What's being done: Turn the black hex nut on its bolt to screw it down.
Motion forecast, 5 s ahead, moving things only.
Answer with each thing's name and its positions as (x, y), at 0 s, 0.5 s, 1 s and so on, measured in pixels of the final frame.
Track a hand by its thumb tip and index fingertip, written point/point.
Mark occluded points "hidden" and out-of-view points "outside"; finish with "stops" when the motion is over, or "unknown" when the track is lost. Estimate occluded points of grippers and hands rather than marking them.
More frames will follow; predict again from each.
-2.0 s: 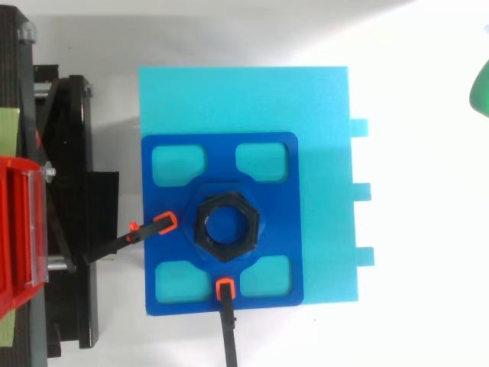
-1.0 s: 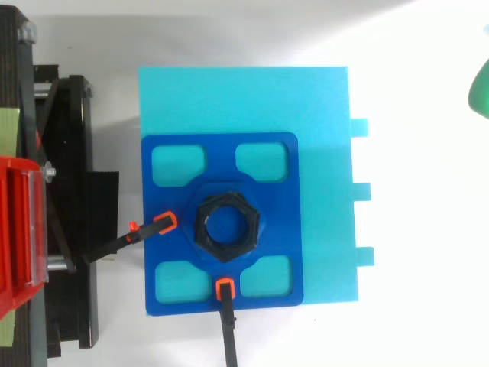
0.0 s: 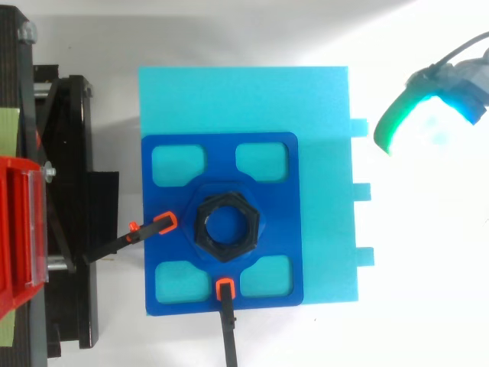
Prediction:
five-fingered robot hand: (487, 248)/(390, 153) (413, 245)/(288, 158) (343, 277)/(235, 185) (282, 304)/(189, 209) (254, 311)/(174, 221) (229, 315)/(163, 230) (217, 307)/(169, 232) (212, 296)/(173, 224) (215, 284)/(176, 217) (215, 259)/(191, 198) (219, 245)/(200, 182)

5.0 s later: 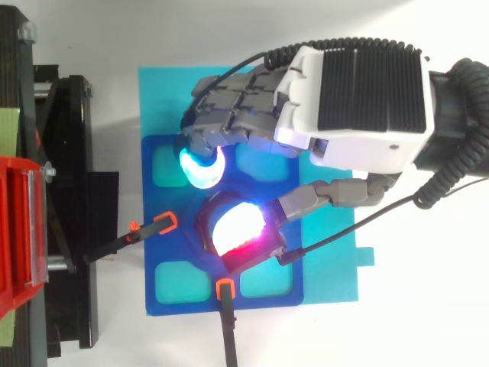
five-fingered robot hand: (219, 245)/(200, 182) (202, 269)/(181, 198) (186, 293)/(161, 213) (176, 320)/(154, 234) (173, 343)/(157, 255) (184, 334)/(171, 251) (190, 305)/(175, 231) (197, 278)/(176, 205) (187, 277)/(157, 193) (175, 312)/(145, 223) (174, 347)/(151, 256)

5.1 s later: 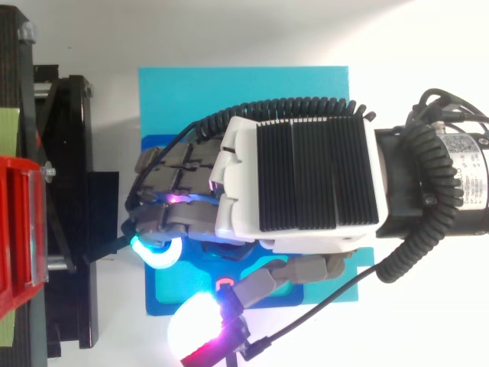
five-fingered robot hand: (177, 352)/(157, 261) (189, 318)/(172, 239) (206, 283)/(188, 210) (210, 273)/(191, 193) (192, 300)/(172, 212) (182, 343)/(164, 252) (181, 357)/(159, 265) (183, 349)/(157, 259) (186, 341)/(154, 253) (192, 338)/(157, 253) (201, 339)/(165, 258)

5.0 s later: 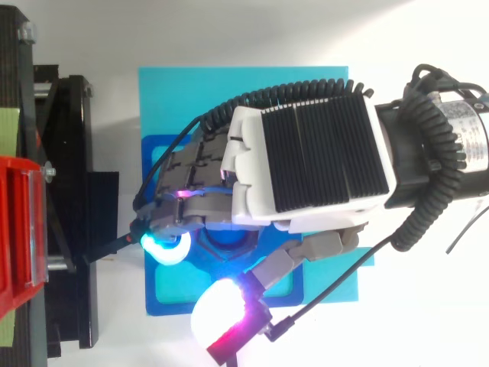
five-fingered robot hand: (201, 339)/(165, 258) (210, 314)/(172, 238) (219, 289)/(180, 219) (220, 271)/(175, 201) (219, 255)/(168, 183) (179, 327)/(117, 224) (196, 346)/(144, 252) (199, 348)/(147, 255) (201, 342)/(152, 252) (206, 320)/(164, 235) (209, 313)/(170, 230)

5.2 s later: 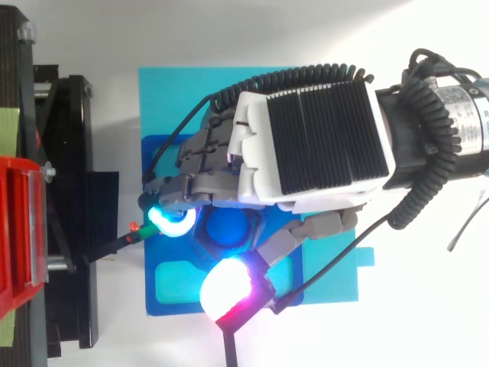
five-fingered robot hand: (209, 312)/(171, 229) (209, 311)/(166, 224) (209, 340)/(160, 242) (209, 357)/(162, 256) (215, 343)/(167, 246) (221, 329)/(172, 236) (222, 326)/(170, 230) (219, 345)/(162, 245) (219, 361)/(156, 261) (227, 363)/(158, 274) (228, 341)/(169, 245)

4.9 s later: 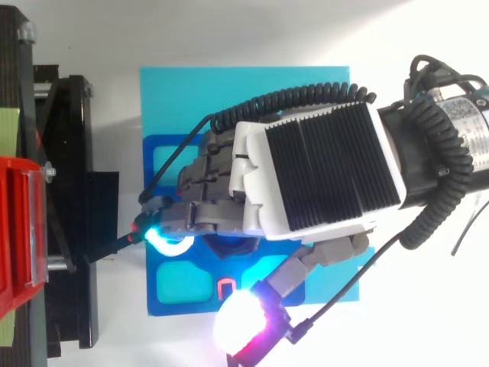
five-fingered robot hand: (226, 346)/(168, 249) (234, 325)/(172, 230) (241, 304)/(176, 211) (232, 352)/(153, 248) (230, 365)/(157, 277) (232, 365)/(160, 285) (239, 361)/(165, 276) (248, 354)/(170, 263) (257, 337)/(177, 247) (266, 308)/(186, 222) (272, 288)/(192, 205)

